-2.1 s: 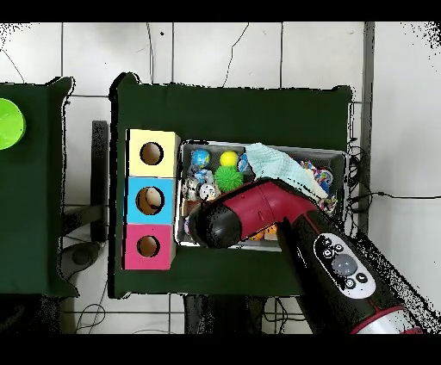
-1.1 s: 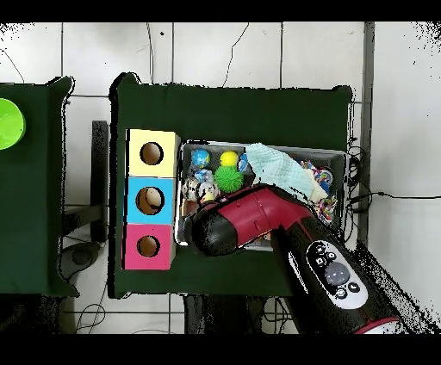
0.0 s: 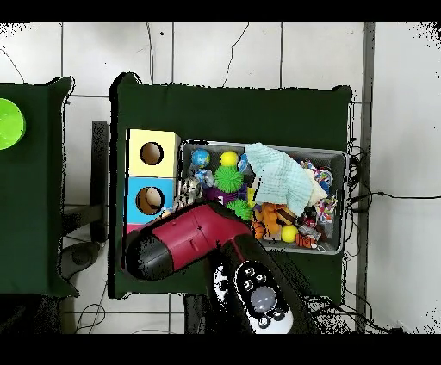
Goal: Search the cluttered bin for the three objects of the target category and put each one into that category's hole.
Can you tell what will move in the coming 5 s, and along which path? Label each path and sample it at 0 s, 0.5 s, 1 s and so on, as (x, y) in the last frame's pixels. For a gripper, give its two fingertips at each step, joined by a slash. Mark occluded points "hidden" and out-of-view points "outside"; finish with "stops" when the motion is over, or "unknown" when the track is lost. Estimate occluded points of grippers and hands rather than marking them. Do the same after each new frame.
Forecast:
shiny silver bell: (183, 205) (180, 210) (183, 215) (183, 223) (180, 228) (176, 233) (175, 236) (176, 236) (179, 235) (181, 235) hidden
gripper: (168, 226)/(168, 226) (167, 232)/(167, 232) (176, 238)/(176, 238) (173, 244)/(173, 244) (159, 245)/(159, 245) (153, 251)/(153, 251) (159, 256)/(159, 256) (161, 252)/(161, 252) (161, 252)/(161, 252) (160, 251)/(160, 251) (155, 249)/(155, 249)

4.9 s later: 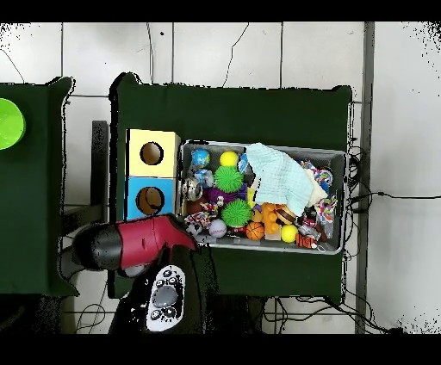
gripper: (156, 249)/(156, 249) (150, 240)/(150, 240) (149, 237)/(149, 237) (148, 238)/(151, 237) (148, 238)/(151, 237) (149, 237)/(149, 237) (149, 238)/(152, 237) (148, 239)/(153, 237) (148, 239)/(152, 237) (147, 241)/(152, 240) (144, 241)/(153, 238)

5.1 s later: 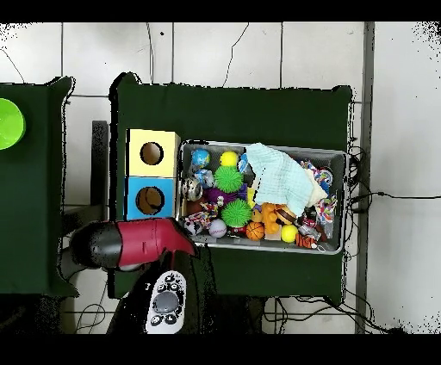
gripper: (143, 240)/(153, 238) (139, 239)/(152, 235) (138, 238)/(152, 235) (136, 240)/(150, 237) (133, 245)/(148, 241) (136, 247)/(151, 244) (147, 263)/(147, 263) (145, 273)/(145, 273) (151, 284)/(151, 284) (156, 286)/(156, 286) (158, 287)/(158, 287)

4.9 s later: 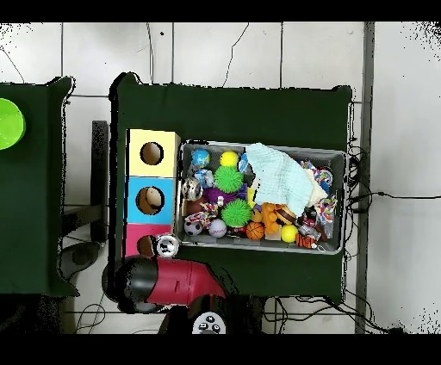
shiny silver bell: (167, 244) (167, 244) (167, 244) (167, 244) (167, 244) (166, 242) hidden hidden hidden hidden (150, 238)
gripper: (158, 286)/(158, 286) (158, 286)/(158, 286) (160, 279)/(160, 279) (160, 276)/(160, 276) (159, 276)/(159, 276) (160, 269)/(160, 269) (165, 258)/(165, 258) (165, 257)/(165, 257) (167, 254)/(167, 254) (172, 246)/(172, 246) (181, 226)/(181, 226)

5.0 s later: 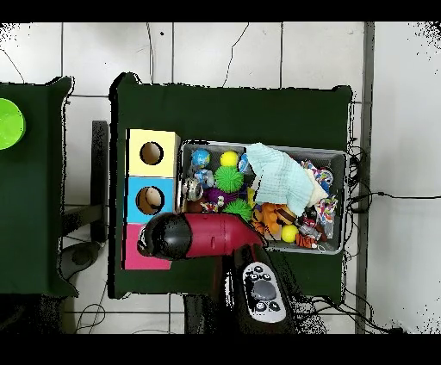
gripper: (181, 226)/(181, 226) (195, 214)/(195, 214) (203, 207)/(203, 207) (185, 209)/(185, 209) (155, 226)/(155, 226) (148, 233)/(148, 233) (139, 230)/(139, 230) (134, 237)/(134, 237) (141, 250)/(141, 250) (142, 254)/(142, 254) (143, 253)/(143, 253)

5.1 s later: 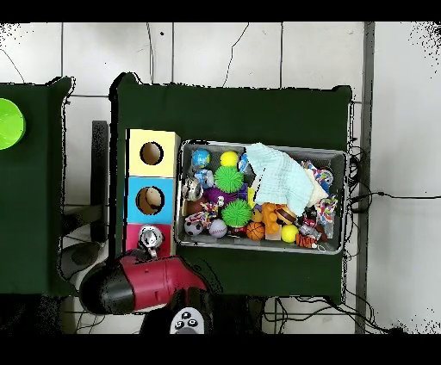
gripper: (149, 249)/(149, 249) (172, 239)/(172, 239) (193, 209)/(193, 209) (190, 210)/(190, 210) (172, 223)/(172, 223) (148, 231)/(148, 231) (134, 238)/(134, 238) (141, 244)/(141, 244) (147, 249)/(147, 249) stops

